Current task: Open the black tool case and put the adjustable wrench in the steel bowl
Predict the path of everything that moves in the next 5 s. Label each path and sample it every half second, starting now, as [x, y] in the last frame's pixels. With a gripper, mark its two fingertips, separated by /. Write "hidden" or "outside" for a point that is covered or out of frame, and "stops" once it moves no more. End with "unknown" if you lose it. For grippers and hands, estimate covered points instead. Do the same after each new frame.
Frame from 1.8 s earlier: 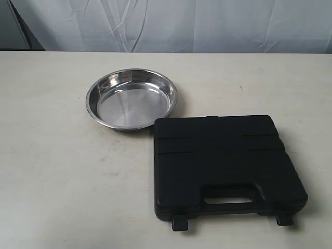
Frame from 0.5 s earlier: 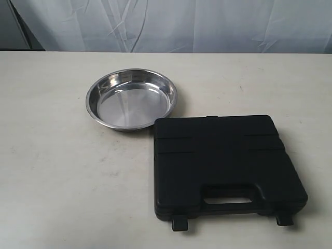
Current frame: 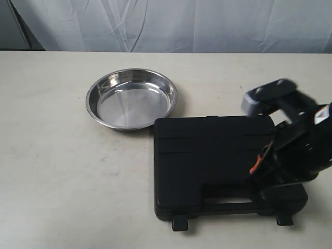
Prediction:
black tool case: [228, 167] [228, 167] [228, 167] [228, 167] [228, 168] [235, 172] [244, 166] [250, 151] [251, 152] stops
robot's right gripper: [251, 177]/[251, 177] [240, 228]/[240, 228] [220, 222]/[227, 194] [217, 221]/[224, 192] [214, 219]/[218, 202] [216, 216]/[220, 199] [230, 152]/[236, 138] [259, 79]/[263, 71] [292, 46]/[292, 45] [286, 55]/[286, 55] [223, 160]/[223, 160]

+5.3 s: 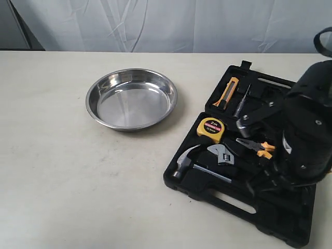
adjustable wrench with black handle: [242, 163] [242, 163] [242, 163] [242, 163] [242, 161] [242, 161] [242, 161] [242, 161] [244, 153] [235, 131] [188, 85]
robot's right gripper: [285, 187]/[286, 187] [206, 117]/[207, 117] [242, 155]/[245, 153] [243, 178]/[257, 166] [242, 175]/[257, 161] [240, 165]/[254, 150] [242, 167]/[252, 149] [245, 173]/[249, 163] [244, 162]/[250, 152] [235, 147]/[242, 137] [175, 90]/[183, 84]

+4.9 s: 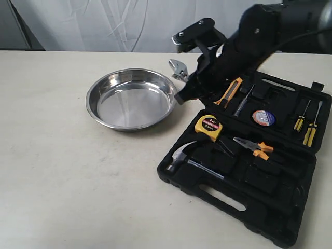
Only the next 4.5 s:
adjustable wrench with black handle: [200, 86] [141, 81] [140, 94] [140, 105] stops
robot's right gripper: [189, 96]/[198, 90] [133, 81]/[140, 75] [134, 95]/[140, 89] [135, 88]/[137, 86] [157, 81]/[157, 81] [219, 128]/[219, 128] [320, 111]/[320, 111] outside stops

